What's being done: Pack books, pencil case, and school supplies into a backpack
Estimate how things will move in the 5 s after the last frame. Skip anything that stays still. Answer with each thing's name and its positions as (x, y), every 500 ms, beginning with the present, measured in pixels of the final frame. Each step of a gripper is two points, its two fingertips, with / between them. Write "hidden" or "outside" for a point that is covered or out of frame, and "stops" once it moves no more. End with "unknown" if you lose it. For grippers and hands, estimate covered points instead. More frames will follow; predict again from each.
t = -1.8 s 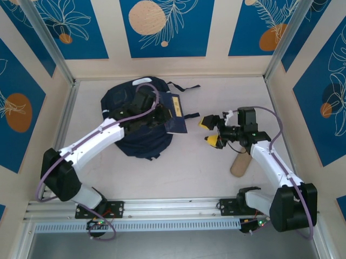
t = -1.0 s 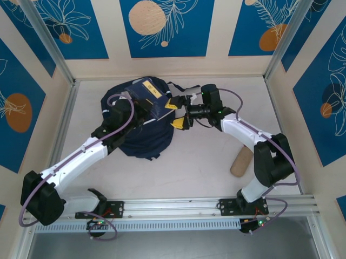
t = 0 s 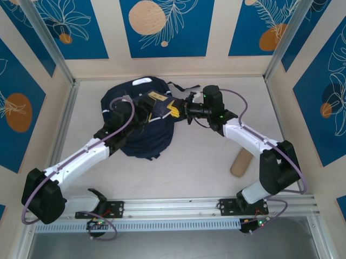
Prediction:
navy backpack: (139, 117) (139, 117) (139, 117) (139, 117) (139, 117) (139, 117) (138, 115) (141, 115) (150, 119) (151, 121) (153, 122)
dark blue book with yellow label: (156, 106) (187, 103) (203, 115) (203, 119) (203, 120) (203, 121) (204, 121) (204, 122) (188, 135) (179, 132) (169, 129)
left gripper: (152, 98)/(151, 112) (157, 113)/(148, 113) (153, 133)/(142, 130) (152, 133)/(142, 128) (155, 135)/(141, 128) (152, 135)/(143, 130) (148, 128)/(143, 125) (145, 118)/(143, 117) (153, 110)/(151, 109) stops
right gripper: (168, 107)/(170, 112) (194, 107)/(195, 111) (210, 120)/(211, 123) (210, 122)/(211, 126) (210, 124)/(211, 127) (210, 125)/(211, 128) (210, 125)/(211, 128) (210, 127)/(211, 129) (196, 140)/(197, 142) (187, 137)/(189, 140) (178, 134)/(180, 137)

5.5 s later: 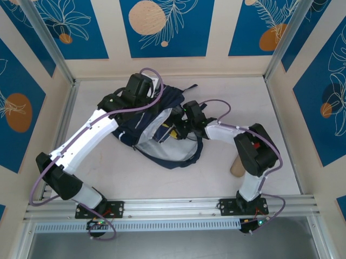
navy backpack: (155, 124) (155, 126) (158, 123) (162, 118) stops
left gripper: (154, 110)/(151, 109) (159, 116)/(157, 116) (175, 110)/(172, 111) (186, 104)/(182, 107) (161, 130)/(154, 137) (161, 143)/(153, 149) (160, 151)/(153, 155) (158, 151)/(153, 154) stops
right gripper: (169, 131)/(171, 134) (186, 132)/(196, 140) (195, 134)/(207, 143) (194, 138)/(207, 146) (185, 147)/(198, 152) (186, 141)/(199, 148) stops

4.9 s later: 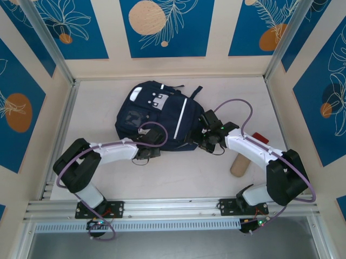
navy backpack: (161, 118) (161, 119) (158, 123) (154, 128) stops
left gripper: (155, 151)/(154, 153) (157, 154)/(156, 155) (160, 159)/(159, 161) (164, 164)/(162, 166) (175, 155)/(169, 161) (149, 152)/(144, 160) (148, 154)/(144, 160) (147, 156)/(144, 161) stops
right gripper: (185, 138)/(200, 147) (182, 140)/(197, 148) (183, 141)/(194, 147) (184, 141)/(191, 146) (184, 138)/(194, 144) (166, 167)/(171, 173) (170, 165)/(174, 169) (173, 162)/(177, 165) (177, 159)/(181, 161) (172, 160)/(176, 162) (167, 160)/(171, 162)

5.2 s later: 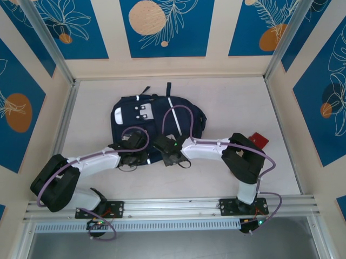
navy backpack: (155, 128) (155, 128) (155, 128) (155, 128) (149, 128) (141, 127) (138, 126) (138, 127) (143, 126) (156, 126) (168, 125)
left gripper: (144, 158)/(143, 160) (144, 158)/(143, 160) (144, 158)/(143, 160) (144, 158)/(142, 160) (140, 155)/(137, 159) (141, 153)/(134, 162) (144, 154)/(134, 165) (141, 157)/(136, 163) (140, 156)/(137, 159) (140, 147)/(136, 153) (140, 138)/(135, 147)
right gripper: (165, 160)/(169, 162) (166, 161)/(169, 162) (168, 161)/(170, 162) (178, 155)/(180, 156) (170, 156)/(172, 157) (157, 158)/(159, 160) (153, 158)/(155, 159) (165, 154)/(167, 155) (173, 152)/(175, 153) (165, 156)/(167, 158) (156, 161)/(159, 162)

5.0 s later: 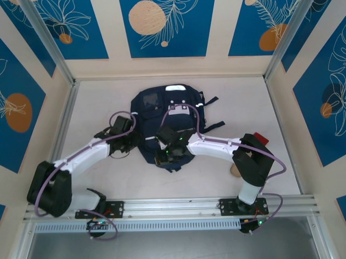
navy backpack: (168, 125) (168, 125) (168, 125) (168, 125) (168, 125) (168, 125) (167, 125) (164, 125) (161, 125) stops
left gripper: (140, 138)/(135, 147) (143, 143)/(138, 151) (146, 148)/(141, 155) (148, 150)/(143, 156) (147, 150)/(143, 156) (146, 149)/(142, 154) (146, 148)/(140, 153) (144, 145)/(136, 155) (142, 143)/(130, 157) (143, 146)/(134, 157) (142, 150)/(137, 158)
right gripper: (156, 161)/(159, 162) (158, 161)/(161, 163) (159, 162)/(162, 164) (166, 162)/(169, 163) (174, 161)/(176, 162) (177, 160)/(180, 161) (180, 158)/(183, 159) (169, 157)/(172, 159) (154, 156)/(157, 159) (158, 158)/(161, 160) (163, 160)/(166, 162)

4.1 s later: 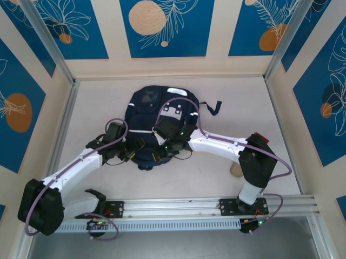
left gripper: (143, 142)/(132, 156) (143, 147)/(135, 157) (142, 151)/(137, 158) (147, 149)/(141, 154) (152, 144)/(145, 150) (160, 142)/(152, 145) (176, 148)/(169, 142) (174, 143)/(170, 141) (170, 132)/(168, 131) (167, 126)/(165, 125) (165, 124)/(163, 123)
right gripper: (154, 156)/(157, 159) (159, 158)/(162, 160) (164, 160)/(167, 162) (172, 154)/(178, 158) (179, 146)/(190, 152) (187, 140)/(201, 147) (198, 142)/(211, 151) (198, 142)/(210, 150) (188, 142)/(192, 148) (176, 151)/(178, 156) (169, 150)/(171, 157)

